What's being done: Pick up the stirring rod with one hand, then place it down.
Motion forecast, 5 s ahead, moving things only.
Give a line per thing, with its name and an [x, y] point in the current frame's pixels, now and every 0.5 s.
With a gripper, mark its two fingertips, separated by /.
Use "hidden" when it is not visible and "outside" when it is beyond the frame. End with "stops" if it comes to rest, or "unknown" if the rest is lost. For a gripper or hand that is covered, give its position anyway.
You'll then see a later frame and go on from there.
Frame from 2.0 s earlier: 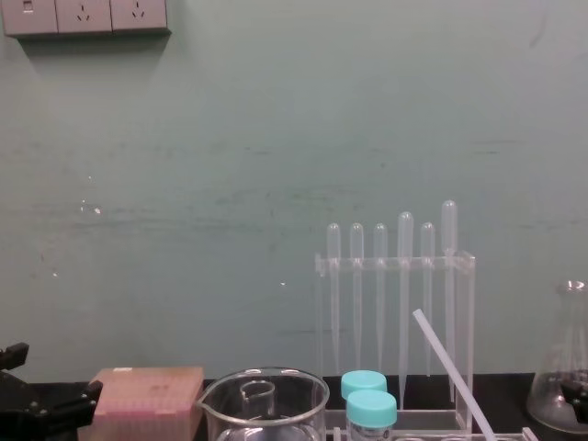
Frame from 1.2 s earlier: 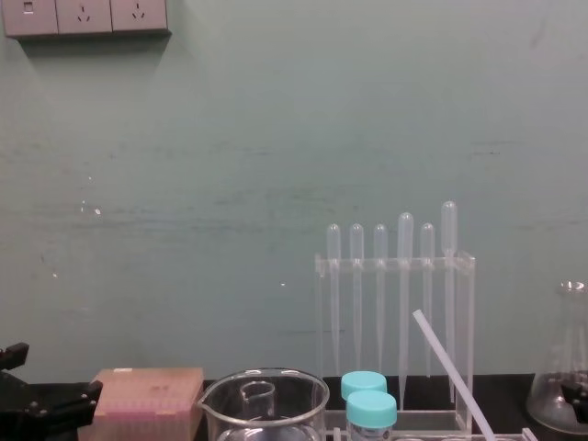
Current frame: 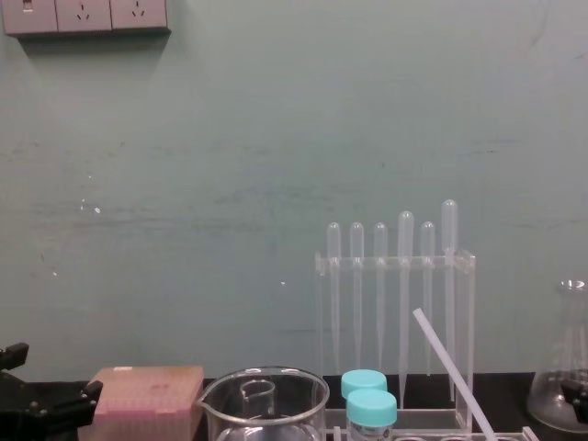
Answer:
white stirring rod: [478, 416] [478, 416] [478, 416] [478, 416] [478, 416] [478, 416] [481, 414] [481, 413] [465, 301] [488, 231] [501, 285]
right black gripper: [565, 389]/[586, 355] [551, 249]/[586, 230] [429, 299]/[481, 277] [419, 330]/[466, 311] [410, 361]/[452, 345] [411, 370]/[444, 360] [426, 367]/[436, 363] [428, 365]/[438, 361] [421, 237]/[431, 232] [453, 165]/[464, 157] [462, 219]/[473, 210]

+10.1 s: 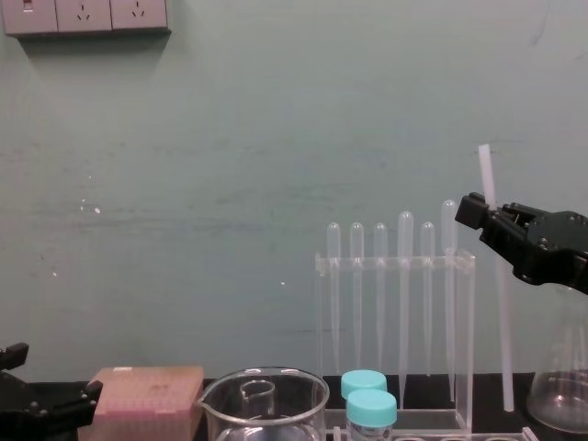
white stirring rod: [499, 277] [502, 283] [500, 316] [491, 365] [485, 396] [482, 404] [475, 416] stops
right black gripper: [460, 211]/[471, 202] [459, 215]/[470, 206] [455, 253]/[466, 243] [443, 308]/[453, 297] [435, 343]/[445, 333] [432, 346]/[443, 333] [424, 349]/[442, 327] [417, 340]/[449, 306] [439, 288]/[479, 254] [526, 347]/[570, 316] [542, 373]/[586, 342]

